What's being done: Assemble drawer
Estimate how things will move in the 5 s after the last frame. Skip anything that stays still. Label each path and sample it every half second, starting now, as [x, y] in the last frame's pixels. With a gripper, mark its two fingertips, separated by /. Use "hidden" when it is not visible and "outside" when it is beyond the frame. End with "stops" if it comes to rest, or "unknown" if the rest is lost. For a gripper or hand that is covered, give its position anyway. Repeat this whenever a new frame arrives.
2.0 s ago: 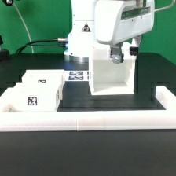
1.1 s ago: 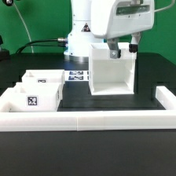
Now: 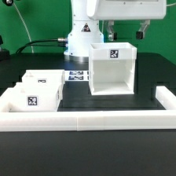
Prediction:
white drawer housing: [112, 68] [112, 68] [112, 68] [112, 68] [112, 68] [112, 68] [113, 68] [116, 75] [121, 83] [122, 82] [126, 79]
gripper: [115, 40]/[138, 39] [121, 41]/[145, 41] [120, 44]/[145, 42] [120, 50]/[144, 48] [127, 51]/[137, 50] [132, 51]/[133, 51] [131, 50]/[133, 50] [136, 57]/[137, 57] [144, 63]/[146, 62] [145, 62]/[147, 61] [149, 61]/[151, 61]

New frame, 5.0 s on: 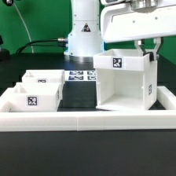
white drawer housing: [126, 79] [132, 79] [137, 78] [140, 78] [146, 81] [150, 85] [152, 86] stops
gripper: [149, 61]/[151, 61] [151, 60]/[153, 60] [147, 61]/[148, 61] [148, 61]/[149, 62] [151, 66]/[151, 66] [157, 71]/[157, 71] [156, 71]/[161, 73] [154, 70]/[165, 74] [141, 54]/[161, 51] [131, 55]/[159, 52] [111, 53]/[145, 47]

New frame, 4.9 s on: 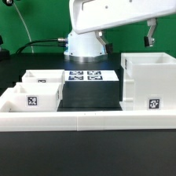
white drawer with knob: [36, 97] [36, 97] [36, 97] [36, 97] [36, 97] [36, 97] [36, 97] [36, 97] [36, 96] [38, 94] [44, 86]
gripper: [112, 53]/[145, 47] [95, 52]/[129, 48] [65, 61]/[96, 59] [60, 63]/[91, 62] [46, 77]/[74, 77] [41, 90]/[69, 90] [43, 98]/[70, 98] [48, 98]/[67, 98] [57, 98]/[59, 98] [57, 98]/[59, 98] [67, 86]/[69, 86]

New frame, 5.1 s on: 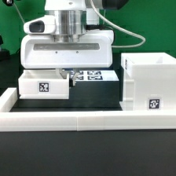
white drawer with knob: [45, 84] [50, 87] [57, 89] [66, 91] [74, 92] [90, 92] [92, 93] [94, 97] stops
gripper: [66, 86]/[68, 86] [68, 88]/[70, 87] [66, 88]/[68, 88] [69, 88]/[70, 88] [74, 89]/[74, 88] [80, 89]/[79, 89] [81, 90]/[81, 90] [90, 92]/[90, 92] [91, 93]/[91, 92] stops

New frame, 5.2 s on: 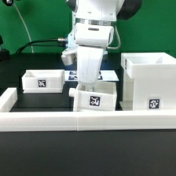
white drawer with knob: [94, 97] [93, 97] [91, 100] [96, 101] [101, 101] [106, 102] [107, 102] [108, 102] [110, 102] stops
gripper: [89, 93]/[89, 93] [84, 94]/[84, 93] [85, 96]/[85, 95] [86, 97]/[86, 96] [95, 97]/[95, 97] [97, 98]/[97, 98] [98, 99]/[98, 98] [101, 99]/[101, 98] [100, 99]/[100, 98] [99, 99]/[98, 98] [98, 99]/[98, 98]

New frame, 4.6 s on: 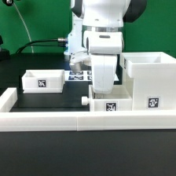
white drawer with knob: [109, 102] [109, 102] [109, 102] [108, 102] [108, 102] [113, 102] [115, 102] stops
gripper: [98, 99]/[98, 98] [98, 99]/[98, 98] [96, 99]/[96, 99] [100, 99]/[100, 98] [99, 99]/[99, 98] [103, 99]/[103, 98] [104, 99]/[103, 98] [104, 100]/[103, 97] [106, 97]/[105, 89] [95, 84]/[94, 76] [84, 90]/[83, 81]

